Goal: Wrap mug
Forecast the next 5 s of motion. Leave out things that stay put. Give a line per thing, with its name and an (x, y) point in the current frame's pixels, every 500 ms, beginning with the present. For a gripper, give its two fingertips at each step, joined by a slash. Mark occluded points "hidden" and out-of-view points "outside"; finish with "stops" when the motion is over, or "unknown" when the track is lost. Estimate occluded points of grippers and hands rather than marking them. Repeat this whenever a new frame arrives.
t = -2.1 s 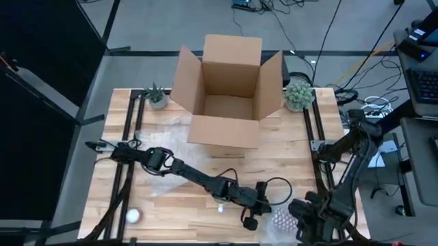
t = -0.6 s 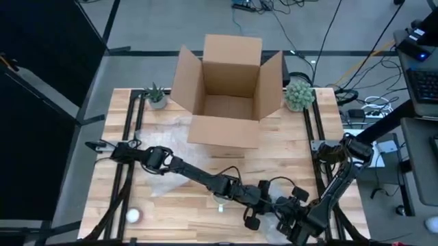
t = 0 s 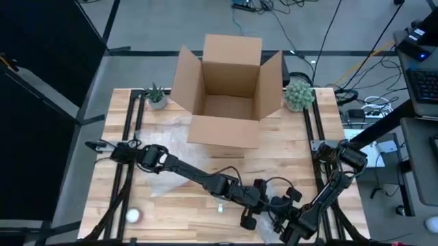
left gripper: (270, 206)/(270, 208) (271, 204)/(271, 206) (272, 204)/(271, 206) (271, 201)/(269, 208) (266, 193)/(262, 205) (265, 191)/(261, 204) (270, 196)/(264, 207) (269, 199)/(265, 206) (268, 200)/(266, 203) (269, 194)/(268, 198) (271, 188)/(269, 193)
right gripper: (269, 213)/(270, 215) (279, 201)/(277, 208) (274, 197)/(272, 203) (268, 198)/(268, 202) (269, 198)/(268, 202) (269, 198)/(268, 202) (268, 198)/(268, 202) (271, 200)/(271, 205) (273, 202)/(274, 209) (269, 206)/(270, 214) (265, 210)/(266, 219)

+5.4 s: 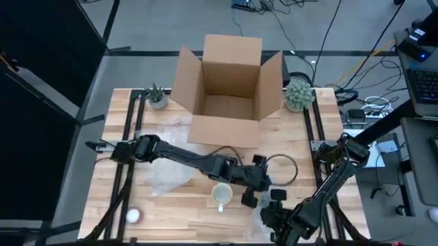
left gripper: (272, 184)/(270, 189) (270, 191)/(268, 195) (269, 197)/(267, 201) (268, 204)/(266, 207) (268, 204)/(266, 207) (268, 204)/(266, 207) (268, 204)/(265, 207) (268, 203)/(265, 208) (268, 202)/(264, 210) (266, 204)/(262, 214) (262, 215)/(256, 226)
right gripper: (262, 213)/(263, 223) (262, 214)/(263, 222) (262, 216)/(263, 222) (262, 218)/(263, 221) (267, 211)/(267, 217) (272, 204)/(272, 212) (274, 199)/(274, 207) (271, 197)/(271, 204) (268, 195)/(267, 200) (266, 194)/(265, 197) (266, 194)/(265, 197)

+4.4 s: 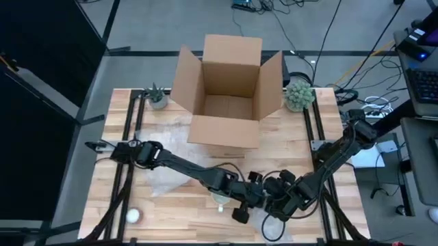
left gripper: (268, 202)/(264, 210) (260, 216)/(254, 228) (270, 210)/(265, 222) (271, 206)/(267, 217) (267, 209)/(264, 216) (263, 212)/(260, 216) (260, 207)/(255, 217) (272, 191)/(268, 202) (270, 195)/(268, 201) (269, 198)/(268, 201) (269, 199)/(268, 202)
right gripper: (266, 194)/(265, 197) (266, 194)/(265, 197) (266, 194)/(265, 197) (266, 193)/(266, 196) (264, 192)/(263, 196) (261, 192)/(261, 195) (261, 190)/(260, 193) (264, 191)/(263, 194) (269, 194)/(271, 202) (271, 198)/(275, 208) (267, 204)/(270, 214)

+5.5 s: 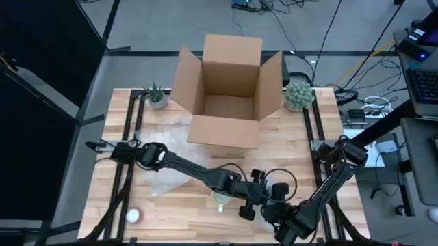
left gripper: (269, 200)/(268, 203) (271, 178)/(269, 188) (270, 186)/(268, 192) (269, 194)/(267, 197) (268, 194)/(267, 197) (269, 194)/(268, 197) (269, 194)/(267, 197) (268, 194)/(267, 197) (268, 194)/(266, 197) (267, 194)/(266, 197) (261, 194)/(258, 202)
right gripper: (263, 211)/(265, 219) (264, 214)/(266, 221) (264, 214)/(266, 221) (267, 212)/(269, 220) (277, 202)/(278, 213) (280, 191)/(280, 205) (278, 198)/(278, 212) (276, 204)/(277, 218) (272, 206)/(274, 218) (267, 203)/(269, 213) (266, 201)/(268, 209)

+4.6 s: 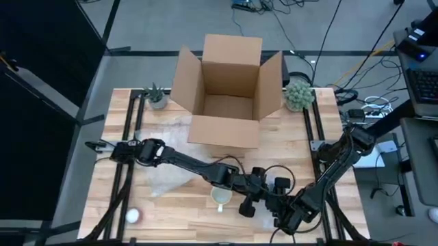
left gripper: (267, 194)/(266, 197) (260, 193)/(258, 203) (267, 192)/(265, 204) (272, 187)/(270, 194) (272, 186)/(271, 191) (272, 187)/(270, 192) (272, 188)/(270, 197) (275, 186)/(273, 194) (273, 188)/(272, 193) stops
right gripper: (266, 202)/(269, 213) (266, 201)/(268, 209) (266, 201)/(268, 208) (266, 201)/(268, 208) (267, 196)/(269, 206) (267, 192)/(270, 204) (267, 192)/(270, 203) (268, 193)/(271, 204) (271, 195)/(276, 208) (270, 195)/(275, 208) (265, 193)/(269, 204)

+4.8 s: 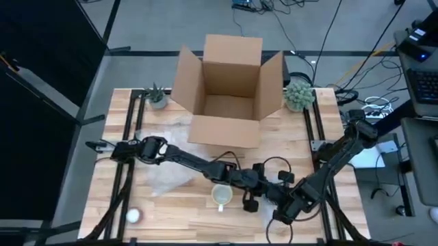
patterned mug: hidden hidden hidden hidden hidden (275, 204) (275, 204) hidden hidden (265, 191) (239, 139)
bubble wrap sheet: (273, 204) (272, 204) (272, 205) (273, 205) (273, 205) (275, 205) (276, 205) (276, 205) (276, 205) (265, 193) (238, 140)
left gripper: (272, 189)/(271, 192) (272, 191)/(270, 194) (272, 191)/(271, 194) (273, 191)/(271, 193) (273, 192)/(272, 195) (273, 193)/(272, 196) (273, 193)/(271, 196) (270, 191)/(269, 196) (257, 188)/(255, 199) (227, 183)/(223, 194) (195, 167)/(194, 171)
right gripper: (266, 193)/(270, 204) (264, 193)/(267, 203) (265, 193)/(268, 203) (267, 193)/(270, 202) (268, 194)/(271, 204) (276, 198)/(280, 211) (274, 205)/(277, 216) (264, 204)/(267, 215) (266, 203)/(268, 215) (269, 185)/(264, 203) (247, 135)/(241, 158)

